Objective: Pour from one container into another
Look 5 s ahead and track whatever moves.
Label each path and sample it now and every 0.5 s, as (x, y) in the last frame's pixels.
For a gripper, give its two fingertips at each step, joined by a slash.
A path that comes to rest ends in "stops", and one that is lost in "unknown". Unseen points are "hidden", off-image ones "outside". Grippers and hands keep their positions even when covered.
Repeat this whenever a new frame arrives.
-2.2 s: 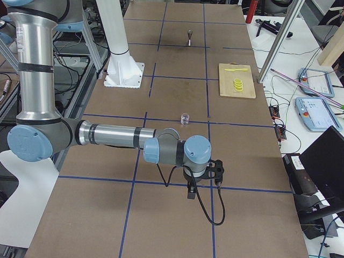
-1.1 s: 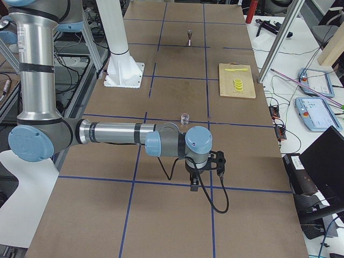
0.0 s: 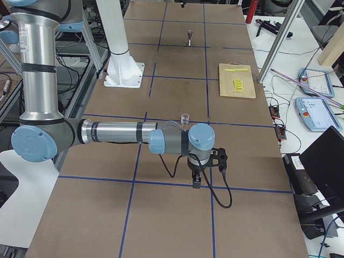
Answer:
robot's left gripper: (183, 8)/(182, 11) (180, 17)/(179, 21) (176, 24)/(176, 30) (180, 32)/(181, 38) (184, 33)/(185, 39) (186, 36)/(188, 42) (187, 36)/(189, 42) (188, 38)/(190, 44) (190, 37)/(192, 43) stops
robot's right gripper: (196, 164)/(197, 183) (196, 161)/(196, 181) (197, 157)/(197, 176) (198, 154)/(199, 173) (199, 146)/(200, 165) (200, 142)/(200, 160) (200, 129)/(199, 147) (199, 122)/(197, 138) (198, 119)/(196, 135) stops

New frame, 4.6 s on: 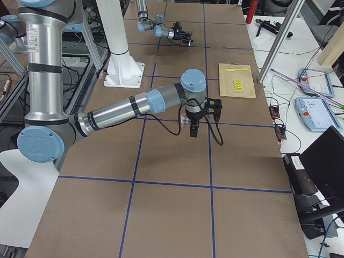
steel jigger: (190, 38) (190, 38) (190, 35) (190, 32) (191, 29) (191, 31) (191, 33) (190, 35) (190, 37) (191, 38) (192, 40)
robot's left gripper: (191, 37)/(193, 42) (191, 38)/(193, 42) (192, 39)/(193, 40) (193, 34)/(193, 35) (194, 31)/(194, 32) (194, 31)/(195, 33) (194, 35)/(194, 36) (195, 36)/(194, 38) (193, 40)/(192, 42) (196, 43)/(195, 45) (197, 43)/(196, 45)
robot's right gripper: (197, 119)/(195, 135) (196, 120)/(194, 136) (196, 120)/(194, 137) (193, 112)/(191, 128) (187, 104)/(183, 118) (182, 100)/(180, 115) (181, 98)/(180, 112) (181, 98)/(180, 111) (181, 96)/(181, 109) (179, 100)/(179, 112) (179, 107)/(179, 119)

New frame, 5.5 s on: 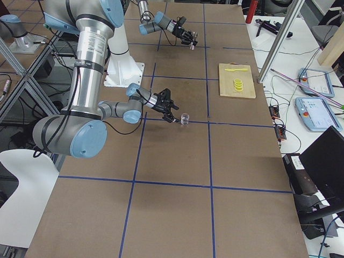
robot's right gripper: (178, 110)/(179, 122) (180, 111)/(180, 122) (181, 112)/(181, 122) (181, 114)/(182, 124) (184, 114)/(184, 124) (187, 113)/(187, 123) (187, 115)/(187, 125) (187, 114)/(188, 124) (187, 115)/(188, 124) (188, 116)/(188, 125) (190, 116)/(190, 122)

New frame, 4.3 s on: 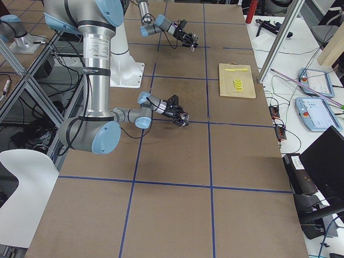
small clear glass cup: (185, 119) (187, 116) (188, 111) (189, 101) (190, 93) (190, 85) (191, 79) (192, 74) (192, 70) (193, 68) (194, 66)
steel jigger: (194, 43) (194, 43) (194, 44) (193, 47) (192, 51) (191, 56) (191, 61) (190, 64) (189, 67) (187, 69) (186, 71)
robot's left gripper: (198, 46)/(197, 48) (198, 46)/(197, 48) (197, 46)/(196, 48) (196, 50)/(195, 52) (194, 58)/(193, 59) (194, 63)/(193, 65) (194, 65)/(193, 67) (194, 68)/(193, 69) (192, 71)/(191, 73) (190, 74)/(189, 75) (189, 75)/(187, 76)
robot's right gripper: (188, 116)/(188, 125) (189, 117)/(189, 123) (193, 112)/(193, 118) (194, 98)/(195, 104) (193, 91)/(195, 95) (192, 85)/(195, 89) (193, 77)/(196, 81) (194, 72)/(197, 75) (195, 70)/(198, 72) (197, 67)/(200, 68) (196, 67)/(200, 68)

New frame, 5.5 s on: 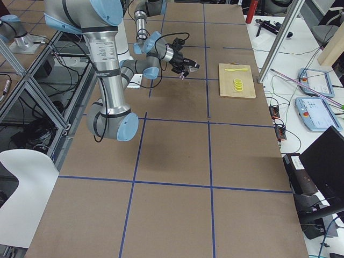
robot's right gripper: (195, 67)/(199, 67) (195, 65)/(199, 65) (195, 63)/(200, 63) (196, 64)/(200, 62) (194, 64)/(198, 63) (193, 65)/(197, 63) (193, 66)/(198, 63) (194, 65)/(198, 62) (194, 64)/(198, 61) stops

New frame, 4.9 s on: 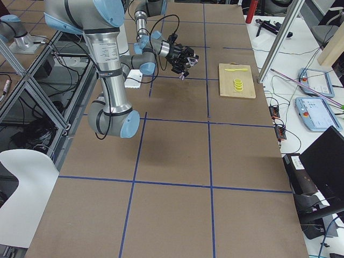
small clear glass cup: (192, 61) (192, 61) (192, 59) (191, 58) (191, 57) (192, 57) (193, 57) (194, 57) (196, 56) (197, 57) (198, 58)
steel jigger: (185, 71) (185, 71) (185, 71) (185, 71) (186, 71) (187, 70) (187, 69) (188, 68) (189, 67) (190, 65) (191, 63)
robot's left gripper: (188, 75)/(186, 77) (188, 76)/(186, 77) (188, 76)/(186, 77) (188, 76)/(186, 77) (188, 76)/(186, 77) (189, 75)/(187, 76) (190, 74)/(188, 75) (190, 73)/(189, 75) (191, 71)/(190, 73) (192, 69)/(190, 71) (194, 67)/(192, 68)
robot's right gripper: (195, 63)/(198, 59) (195, 63)/(198, 58) (195, 62)/(199, 58) (194, 61)/(198, 56) (194, 59)/(198, 54) (194, 59)/(198, 54) (195, 59)/(198, 55) (195, 59)/(198, 55) (199, 58)/(202, 54) (201, 58)/(204, 56) (202, 58)/(204, 59)

